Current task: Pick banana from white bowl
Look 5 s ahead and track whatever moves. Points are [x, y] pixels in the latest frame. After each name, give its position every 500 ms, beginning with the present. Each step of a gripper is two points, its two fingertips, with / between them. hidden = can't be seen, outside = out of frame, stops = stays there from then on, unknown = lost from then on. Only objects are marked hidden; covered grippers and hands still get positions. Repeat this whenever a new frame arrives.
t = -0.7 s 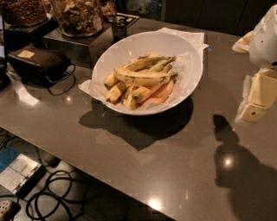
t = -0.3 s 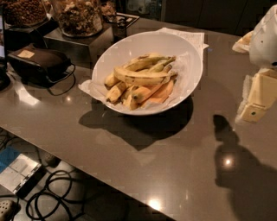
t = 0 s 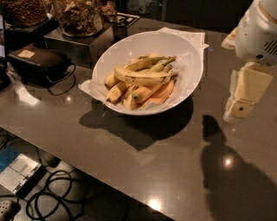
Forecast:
robot gripper: [230, 120]/[224, 45] [204, 115]/[195, 40] [186, 110]/[179, 36] [171, 104]/[168, 33] [154, 96]/[155, 32] [141, 87]/[145, 32] [138, 79]/[143, 34] [131, 84]/[135, 43] [125, 82]/[128, 47] [121, 78]/[124, 48] [117, 79]/[121, 49]

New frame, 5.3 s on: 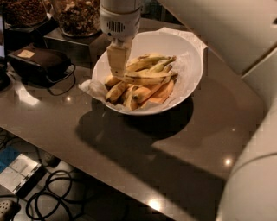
large yellow banana: [144, 76] [144, 76] [143, 74] [143, 74] [143, 74] [143, 73] [143, 72] [140, 71] [130, 70] [127, 66] [119, 61]
robot gripper: [118, 79]/[122, 50] [122, 84]/[126, 58] [129, 91]/[132, 65] [132, 93]/[136, 68] [132, 93]/[136, 68] [133, 92]/[136, 69] [134, 90]/[136, 70] [132, 90]/[134, 71] [125, 91]/[128, 72] [122, 88]/[125, 69] [114, 84]/[116, 64]

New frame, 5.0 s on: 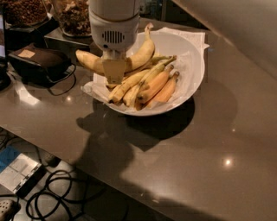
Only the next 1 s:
large yellow banana: [119, 61] [92, 56] [69, 53]
robot gripper: [114, 84]/[116, 64] [91, 80]/[93, 60] [71, 78]/[74, 57]

